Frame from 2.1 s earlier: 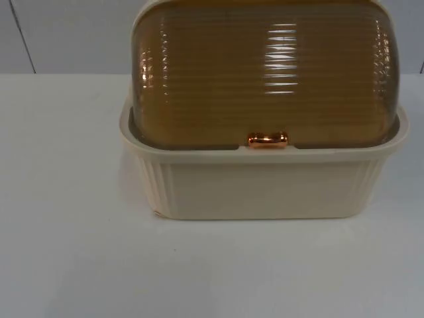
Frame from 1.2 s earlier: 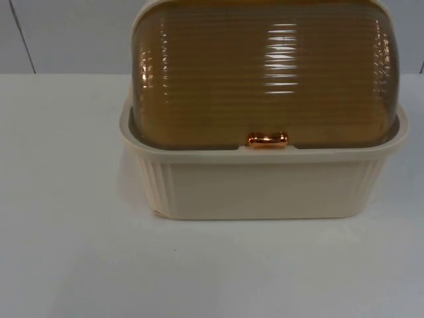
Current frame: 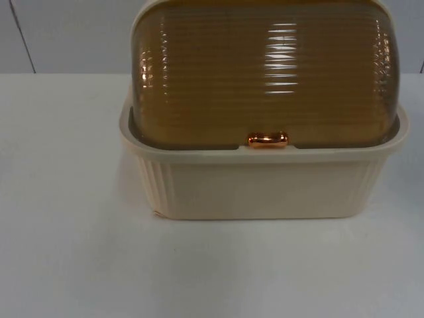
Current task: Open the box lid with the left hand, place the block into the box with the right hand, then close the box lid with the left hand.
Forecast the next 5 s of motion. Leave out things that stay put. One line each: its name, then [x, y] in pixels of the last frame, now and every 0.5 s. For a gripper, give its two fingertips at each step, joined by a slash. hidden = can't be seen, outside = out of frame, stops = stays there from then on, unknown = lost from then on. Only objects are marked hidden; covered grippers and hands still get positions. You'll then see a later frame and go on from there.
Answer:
robot's left gripper: outside outside [36, 24]/[111, 54] [239, 94]/[249, 192] [283, 72]/[266, 164] [283, 99]/[280, 187] [286, 115]/[277, 200] [286, 145]/[280, 193] [267, 160]/[267, 160] [284, 154]/[284, 154] [279, 154]/[279, 155]

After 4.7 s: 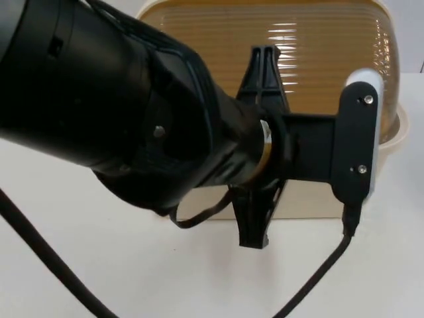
amber translucent ribbed box lid: [265, 74] [265, 74] [265, 74] [265, 74] [265, 74] [265, 70] [264, 46] [264, 26] stops
robot's left gripper: [284, 155]/[284, 155] [280, 155]/[280, 155] [272, 154]/[272, 154] [271, 160]/[271, 160] [269, 157]/[269, 157] [259, 149]/[259, 149] [267, 113]/[267, 113] [243, 35]/[243, 35] [260, 39]/[260, 39] [238, 10]/[238, 10] outside

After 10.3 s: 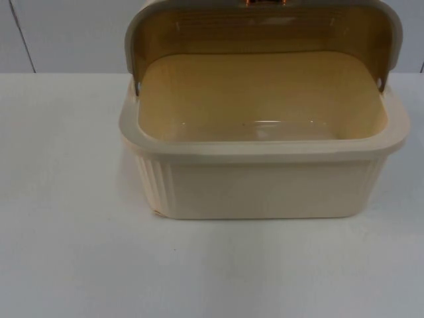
red block: hidden hidden hidden hidden hidden [334, 69] [324, 85] [316, 98] hidden hidden hidden
robot's right gripper: outside outside outside outside [359, 48]/[392, 35] [326, 60]/[357, 47] [313, 87]/[342, 76] [311, 97]/[340, 86] [278, 98]/[333, 76] [276, 91]/[332, 67] [348, 40]/[409, 7]

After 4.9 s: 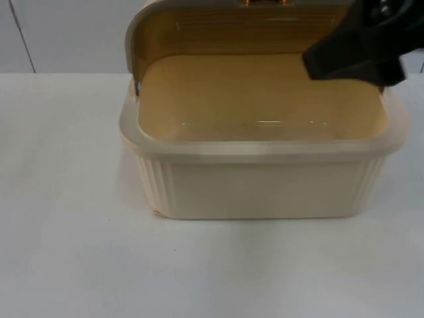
robot's right gripper: [330, 49]/[391, 20] outside outside outside outside outside outside outside outside outside outside

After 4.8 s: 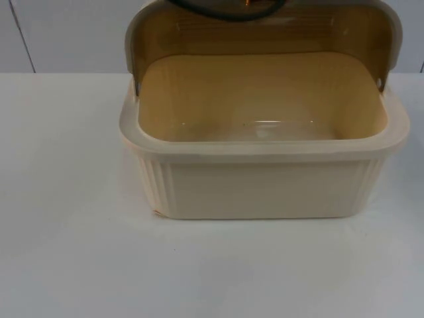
amber translucent ribbed box lid: [263, 28] [263, 28] [263, 28] [263, 27] [264, 31] [265, 58] [265, 74] stops
robot's left gripper: outside outside outside outside [292, 13]/[292, 13] [291, 98]/[291, 98] [283, 110]/[283, 110] [237, 36]/[237, 36] [25, 9]/[25, 9] outside outside

